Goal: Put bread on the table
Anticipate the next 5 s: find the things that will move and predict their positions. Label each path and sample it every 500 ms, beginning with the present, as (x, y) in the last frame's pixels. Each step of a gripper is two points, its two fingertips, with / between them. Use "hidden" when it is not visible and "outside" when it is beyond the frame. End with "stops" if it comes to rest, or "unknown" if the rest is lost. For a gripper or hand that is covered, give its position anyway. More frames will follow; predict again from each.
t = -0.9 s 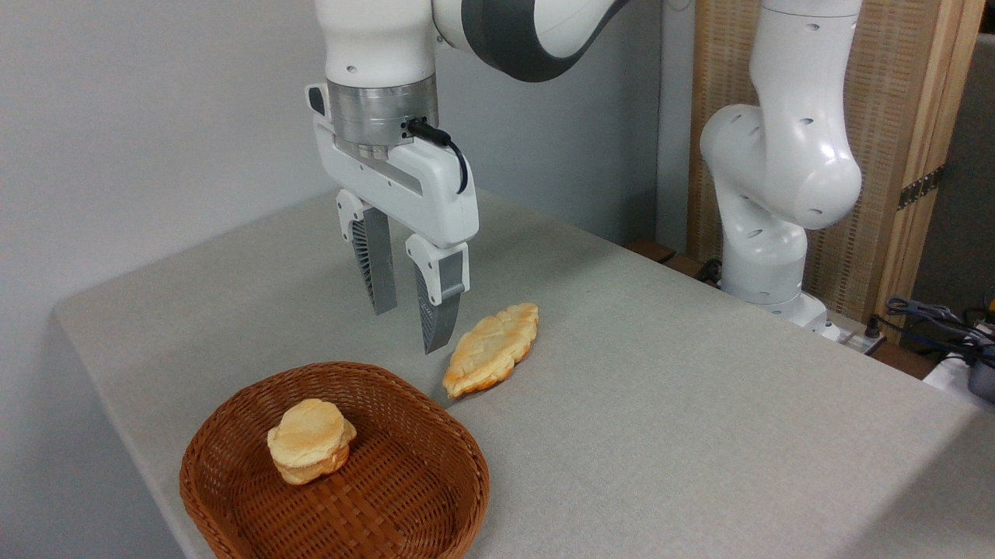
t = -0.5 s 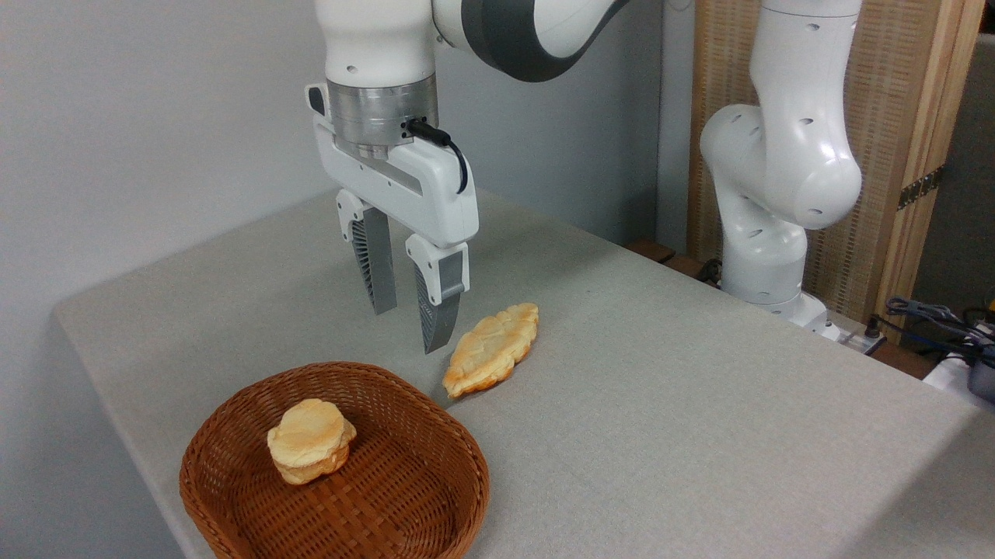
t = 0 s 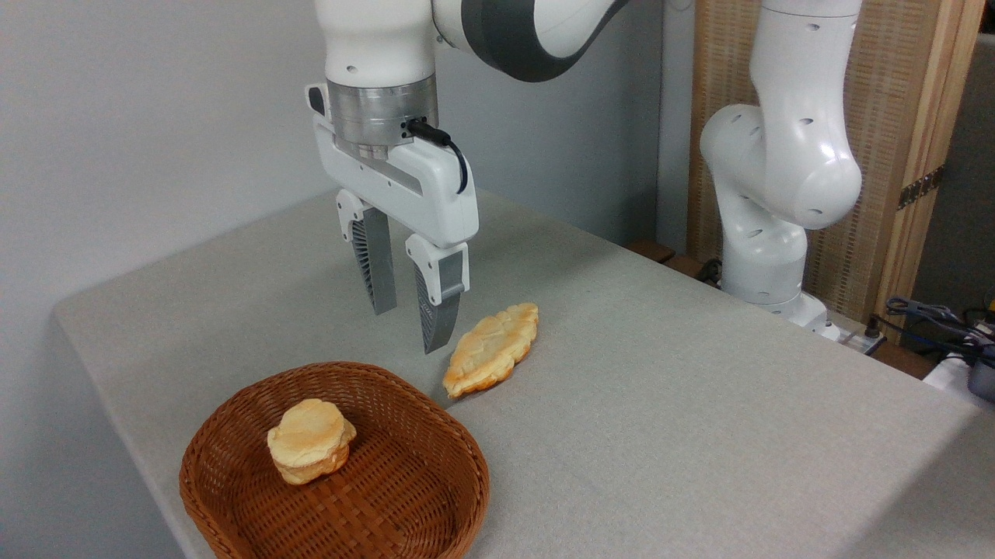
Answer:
round golden bread roll: (311, 441) (311, 441) (311, 441) (311, 441) (311, 441) (311, 441) (308, 440) (307, 427) (306, 425) (286, 384) (368, 328)
robot gripper: (386, 311)/(435, 349) (386, 311)/(435, 349) (386, 311)/(435, 349) (386, 311)/(435, 349) (369, 313)/(418, 353) (308, 363)/(351, 407) (299, 407)/(336, 450) (301, 424)/(335, 463) (305, 429)/(328, 454) (285, 387)/(307, 410) (368, 327)/(392, 349)

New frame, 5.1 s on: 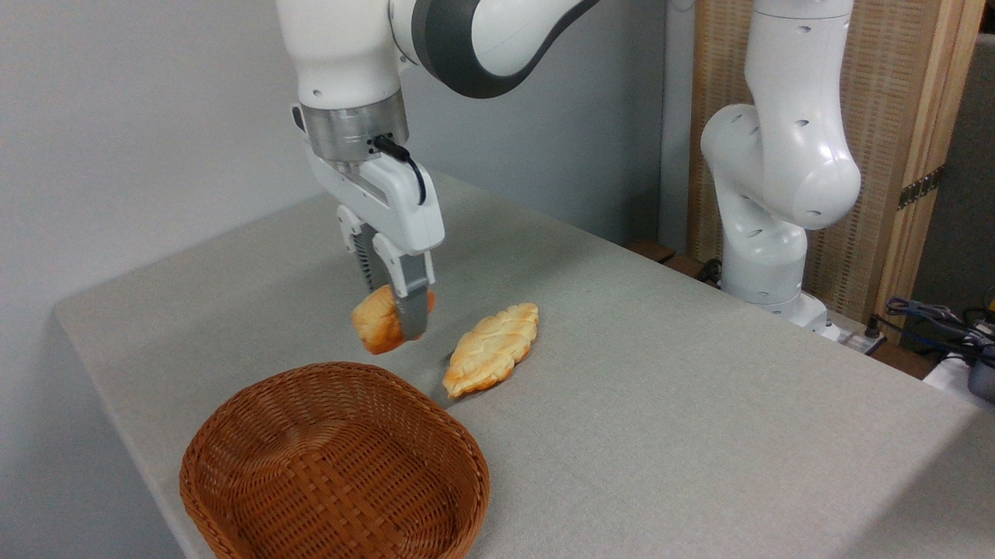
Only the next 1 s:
round golden bread roll: (390, 317) (400, 336) (410, 355)
robot gripper: (390, 315)/(415, 337) (409, 326)/(433, 347) (427, 336)/(452, 357)

